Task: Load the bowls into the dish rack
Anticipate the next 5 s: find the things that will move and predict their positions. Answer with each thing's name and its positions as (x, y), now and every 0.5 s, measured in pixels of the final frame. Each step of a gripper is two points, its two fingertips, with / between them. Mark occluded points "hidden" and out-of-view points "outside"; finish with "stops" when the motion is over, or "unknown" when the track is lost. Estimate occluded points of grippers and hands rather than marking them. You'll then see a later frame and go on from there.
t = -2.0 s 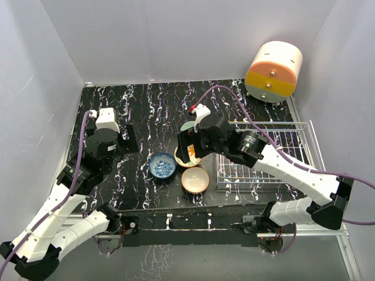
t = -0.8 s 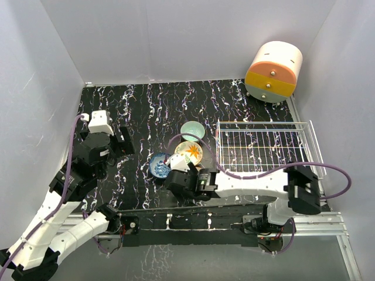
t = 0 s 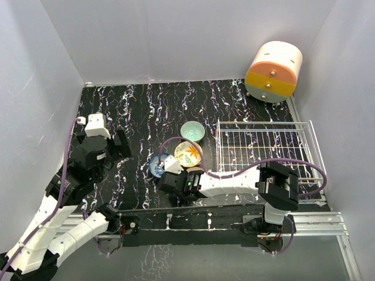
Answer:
white bowl with dark stripes: (195, 180) (195, 179) (195, 180) (202, 168) (224, 135) (234, 130) (235, 139) (231, 144) (233, 143) (238, 143) (240, 143)
left gripper: (81, 131)/(120, 130) (80, 132)/(118, 132) (79, 133)/(118, 132) (79, 132)/(118, 131) (80, 130)/(118, 129) (81, 129)/(120, 128) (83, 127)/(121, 128) (87, 125)/(124, 127) (88, 124)/(125, 127) stops
right gripper: (177, 198)/(187, 191) (183, 194)/(187, 190) (183, 192)/(187, 189) (190, 176)/(193, 174) (212, 134)/(214, 136) (227, 125)/(229, 127) (232, 131)/(234, 134) (231, 135)/(232, 137) (234, 133)/(236, 135) (241, 132)/(243, 134) (245, 134)/(248, 138)

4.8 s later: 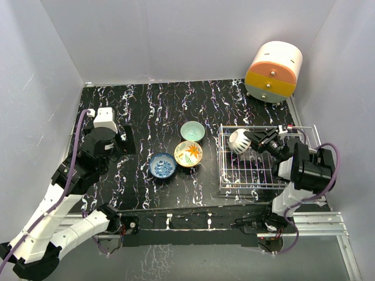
white bowl with dark stripes: (240, 141) (242, 147) (248, 158) stops
left gripper: (90, 124)/(127, 126) (91, 124)/(128, 126) (92, 124)/(129, 126) (97, 122)/(134, 125) (101, 120)/(138, 123) (98, 122)/(135, 125) (96, 124)/(134, 127) (97, 124)/(134, 128) (94, 125)/(132, 129) stops
right gripper: (244, 132)/(246, 135) (249, 136)/(254, 144) (255, 132)/(266, 143) (243, 141)/(255, 147) (235, 148)/(247, 151) (236, 152)/(248, 155) (240, 154)/(250, 157) (243, 154)/(252, 157) (246, 152)/(254, 156) (245, 151)/(255, 155) (243, 153)/(254, 156)

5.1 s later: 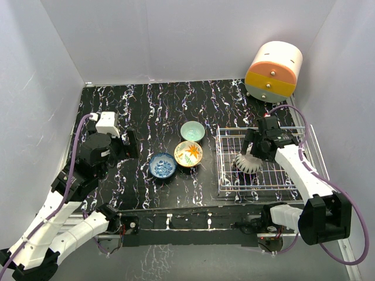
white bowl with dark stripes: (248, 160) (250, 159) (263, 160) (264, 160) (263, 160) (270, 161) (286, 165) hidden (300, 167) (300, 167) hidden
left gripper: (93, 125)/(131, 131) (90, 128)/(128, 132) (87, 130)/(125, 134) (88, 129)/(127, 133) (91, 128)/(129, 133) (90, 130)/(128, 135) (88, 131)/(126, 136) (89, 132)/(127, 136) (91, 130)/(129, 136) (86, 130)/(124, 133) (81, 131)/(121, 132)
right gripper: (243, 154)/(254, 156) (244, 151)/(254, 155) (262, 144)/(271, 149) (263, 137)/(274, 145) (235, 147)/(247, 151) (238, 150)/(249, 154) (251, 151)/(261, 157) (259, 151)/(269, 158) (244, 147)/(255, 153) (214, 138)/(227, 141) (183, 134)/(196, 133)

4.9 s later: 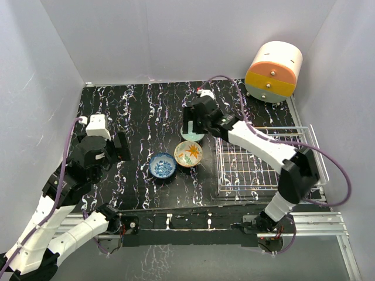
pale green bowl: (192, 131) (192, 131) (192, 131) hidden hidden hidden (224, 123) (238, 148) (235, 151) (234, 154) (235, 156)
left gripper: (81, 131)/(121, 132) (80, 132)/(120, 132) (75, 136)/(115, 135) (72, 138)/(113, 137) (71, 139)/(111, 138) (71, 138)/(112, 138) (73, 137)/(113, 137) (75, 136)/(116, 136) (78, 135)/(118, 136) stops
right gripper: (185, 133)/(197, 133) (174, 134)/(185, 133) (175, 136)/(184, 133) (177, 135)/(183, 133) (179, 132)/(183, 132) (193, 123)/(195, 125) (217, 119)/(219, 122) (233, 139)/(235, 141) (234, 141)/(236, 143) (236, 143)/(238, 145) (241, 144)/(243, 147)

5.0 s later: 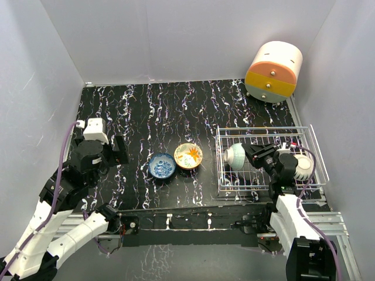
pale green bowl: (235, 156) (240, 158) (250, 160) (254, 161) stops
left gripper: (79, 135)/(118, 136) (79, 135)/(118, 136) (79, 136)/(119, 136) (82, 135)/(121, 136) (81, 136)/(121, 138) (79, 138)/(119, 140) (77, 139)/(118, 140) (76, 140)/(117, 141) (76, 140)/(116, 142) (74, 142)/(114, 142) (72, 143)/(113, 143)
right gripper: (241, 145)/(244, 148) (249, 146)/(253, 153) (255, 146)/(260, 153) (256, 142)/(265, 149) (248, 148)/(259, 153) (244, 152)/(254, 156) (244, 151)/(253, 155) (244, 151)/(253, 155) (246, 150)/(253, 155) (248, 147)/(256, 151) (247, 143)/(256, 147)

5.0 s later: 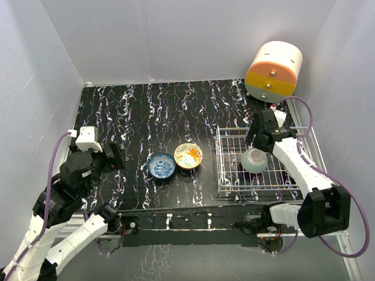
pale green bowl: (254, 161) (254, 161) (255, 161) (257, 158) (267, 153) (282, 146) (287, 146) stops
left gripper: (72, 143)/(113, 143) (71, 145)/(112, 145) (71, 145)/(112, 145) (71, 145)/(112, 145) (72, 145)/(113, 145) (73, 144)/(114, 145) (78, 139)/(119, 142) (79, 139)/(120, 142) (82, 138)/(122, 141) stops
right gripper: (247, 142)/(256, 147) (246, 150)/(255, 153) (247, 152)/(254, 156) (249, 151)/(256, 154) (260, 144)/(266, 148) (275, 136)/(281, 141) (280, 136)/(286, 142) (282, 136)/(288, 142) (282, 134)/(290, 141) (278, 128)/(289, 137) (223, 131)/(236, 136)

